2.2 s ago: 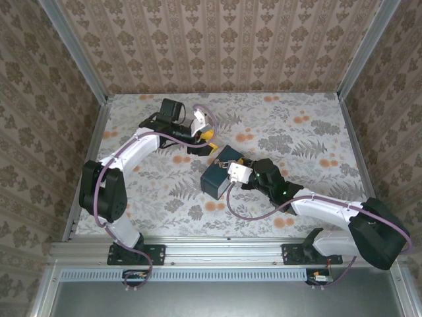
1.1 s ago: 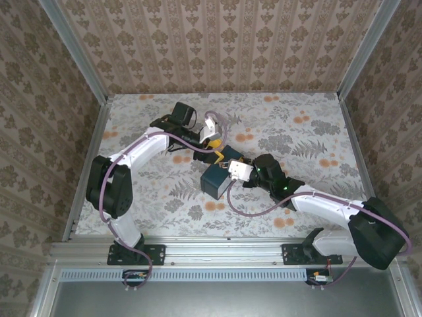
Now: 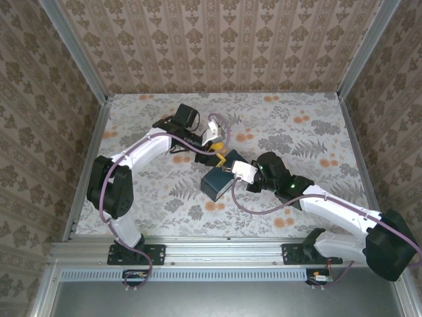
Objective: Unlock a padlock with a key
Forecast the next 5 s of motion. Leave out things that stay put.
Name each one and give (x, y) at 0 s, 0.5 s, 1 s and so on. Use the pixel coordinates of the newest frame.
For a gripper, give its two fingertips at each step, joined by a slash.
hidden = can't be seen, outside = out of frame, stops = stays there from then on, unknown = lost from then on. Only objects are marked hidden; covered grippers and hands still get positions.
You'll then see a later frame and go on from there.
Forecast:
dark teal tin box with painted lid: (224, 175) (220, 181) (221, 180) (222, 180) (224, 180) (225, 180) (225, 181) (225, 182) stops
robot's left gripper: (226, 152)/(226, 161) (226, 154)/(226, 163) (230, 163)/(228, 173) (232, 167)/(231, 174) (233, 168)/(231, 174) (234, 170)/(233, 175) (235, 170)/(233, 176) (235, 171)/(233, 179) (235, 175)/(235, 178) stops

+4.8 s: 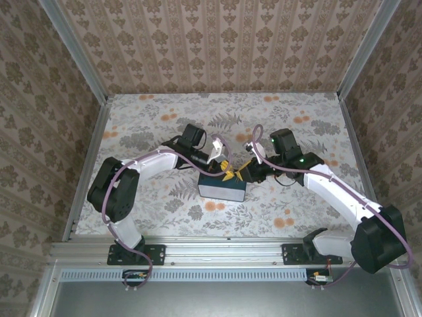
robot's right gripper: (237, 172)/(240, 168) (238, 173)/(241, 168) (236, 172)/(239, 166) (236, 171)/(237, 168) (235, 169)/(235, 169) (235, 170)/(235, 170) (238, 173)/(238, 173) (234, 169)/(236, 172) (231, 175)/(235, 178) (238, 176)/(242, 177) (235, 169)/(239, 168)

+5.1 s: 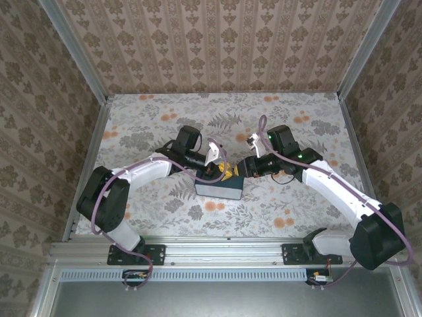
small keys on a ring: (235, 172) (235, 174) (235, 175) (235, 175) (235, 178) (235, 178) (236, 178) (236, 176) (234, 182) (235, 182) hidden
robot's left gripper: (232, 171)/(232, 174) (233, 171)/(232, 174) (232, 171)/(232, 174) (232, 172)/(232, 174) (233, 174)/(233, 177) (233, 174)/(233, 177) (234, 172)/(234, 175) (232, 170)/(232, 174) (230, 155)/(230, 165) (200, 137)/(207, 140) (192, 148)/(201, 149)
robot's right gripper: (235, 169)/(239, 168) (233, 170)/(237, 167) (233, 171)/(237, 168) (234, 169)/(234, 169) (234, 173)/(235, 173) (235, 173)/(235, 173) (236, 172)/(236, 172) (237, 167)/(241, 171) (238, 168)/(242, 171) (228, 175)/(237, 174) (228, 179)/(237, 169)

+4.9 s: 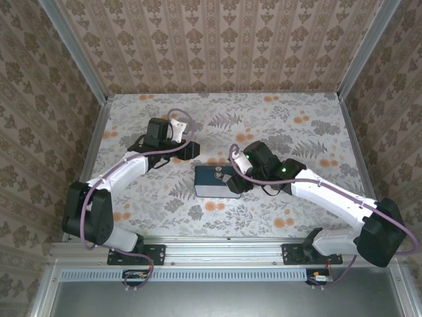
dark teal tin box with painted lid: (218, 182) (218, 182) (219, 179) (220, 177) (221, 174) (220, 171) stops
small metal padlock: (226, 178) (226, 178) (226, 175) (227, 172) (227, 169) (226, 167) (227, 164) stops
robot's left gripper: (193, 146)/(201, 147) (192, 146)/(201, 147) (196, 148)/(205, 149) (199, 153)/(207, 155) (206, 153)/(213, 158) (222, 153)/(224, 165) (229, 154)/(229, 165) (230, 159)/(230, 163) stops
robot's right gripper: (229, 180)/(238, 173) (223, 181)/(231, 167) (223, 179)/(228, 168) (228, 175)/(231, 170) (228, 164)/(232, 165) (229, 159)/(232, 161) (229, 158)/(232, 161) (229, 158)/(233, 162) (236, 156)/(243, 158) (233, 166)/(241, 160) (231, 164)/(238, 158)

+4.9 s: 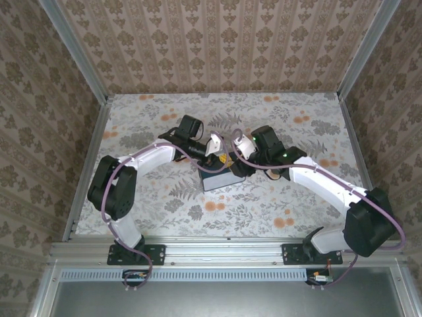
dark teal tin box with painted lid: (222, 170) (220, 172) (221, 170) (224, 166) (234, 161) (237, 155) (233, 154) (232, 154) stops
small metal padlock: (228, 162) (227, 163) (226, 163) (229, 160) (236, 155) (239, 149) (236, 148) (235, 147) (242, 150) (254, 155) (266, 160)
small keys on a ring: hidden hidden (235, 172) hidden hidden hidden (239, 158) (237, 157) (244, 159) (255, 163) (267, 167)
robot's left gripper: (231, 162)/(231, 164) (231, 160)/(230, 164) (217, 144)/(219, 154) (208, 153)/(212, 161) (225, 165)/(227, 171) (227, 160)/(231, 166) (209, 123)/(217, 126) (228, 122)/(233, 125) (230, 127)/(232, 129) (209, 119)/(215, 121) (203, 139)/(212, 141)
robot's right gripper: (231, 165)/(238, 158) (231, 165)/(234, 162) (231, 165)/(233, 164) (231, 164)/(234, 165) (239, 155)/(242, 156) (241, 149)/(244, 150) (239, 147)/(241, 148) (238, 146)/(241, 147) (235, 142)/(237, 143) (253, 133)/(255, 134) (267, 159)/(273, 161)

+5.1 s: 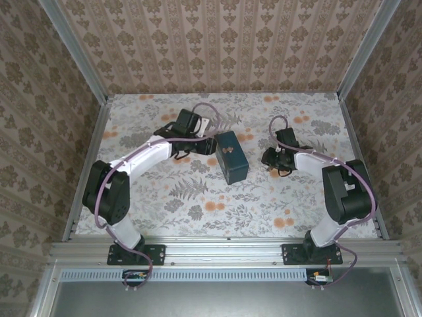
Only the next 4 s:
dark teal tin box with painted lid: (231, 157) (233, 158) (233, 158) (223, 155) (215, 151) (213, 153) (209, 157) stops
robot's left gripper: (205, 144)/(215, 145) (217, 151)/(228, 151) (221, 154)/(231, 152) (216, 153)/(225, 149) (206, 150)/(215, 146) (220, 143)/(229, 140) (217, 139)/(234, 136) (131, 151)/(154, 148) (130, 156)/(152, 155)
robot's right gripper: (266, 158)/(274, 160) (247, 149)/(255, 150) (242, 147)/(249, 149) (230, 147)/(234, 149) (218, 142)/(222, 144) (230, 139)/(234, 141) (234, 162)/(242, 165) (274, 141)/(296, 142) (281, 153)/(304, 152)

